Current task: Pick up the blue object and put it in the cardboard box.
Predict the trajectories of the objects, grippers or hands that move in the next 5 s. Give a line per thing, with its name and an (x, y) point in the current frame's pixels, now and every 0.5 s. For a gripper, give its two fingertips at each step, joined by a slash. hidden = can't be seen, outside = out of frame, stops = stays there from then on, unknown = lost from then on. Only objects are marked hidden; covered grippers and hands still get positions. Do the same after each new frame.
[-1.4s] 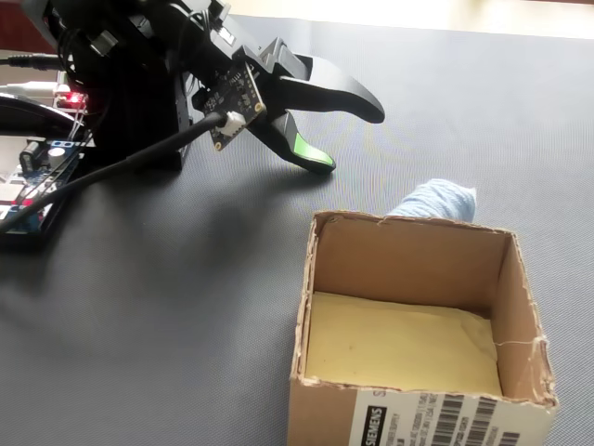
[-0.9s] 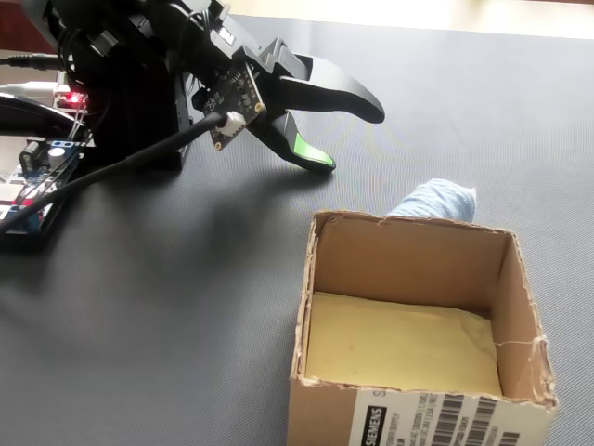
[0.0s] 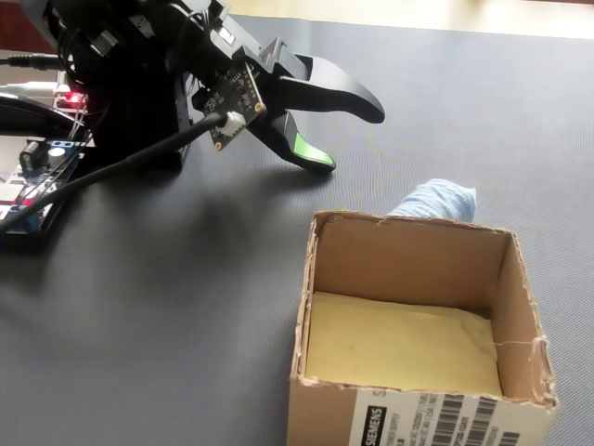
light blue yarn spool: (431, 214) (431, 214) (431, 214) (431, 214) (431, 214) (431, 214) (431, 214) (431, 214) (442, 220) (453, 226) (435, 206)
black robot gripper: (332, 167)/(381, 118) (332, 167)/(381, 118) (332, 167)/(381, 118) (342, 160)/(388, 107) (353, 156)/(396, 101) (369, 166)/(411, 115) (380, 183)/(441, 152) (398, 221)/(459, 205) (412, 223)/(468, 215) (426, 226)/(477, 224) (408, 206)/(456, 201)

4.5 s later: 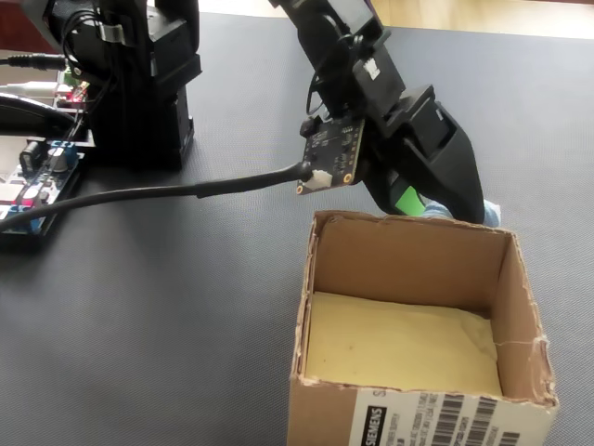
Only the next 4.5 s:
light blue yarn spool: (453, 226) (435, 206) (488, 154) (450, 228) (411, 301) (389, 321) (385, 315) stops
black robot gripper: (426, 226)/(477, 224) (408, 206)/(456, 201) (455, 164)/(512, 131) (439, 195)/(491, 157) (424, 226)/(469, 183) (435, 178)/(476, 111) (409, 129)/(445, 54) (359, 142)/(399, 80) (333, 161)/(381, 108) (333, 162)/(381, 109)

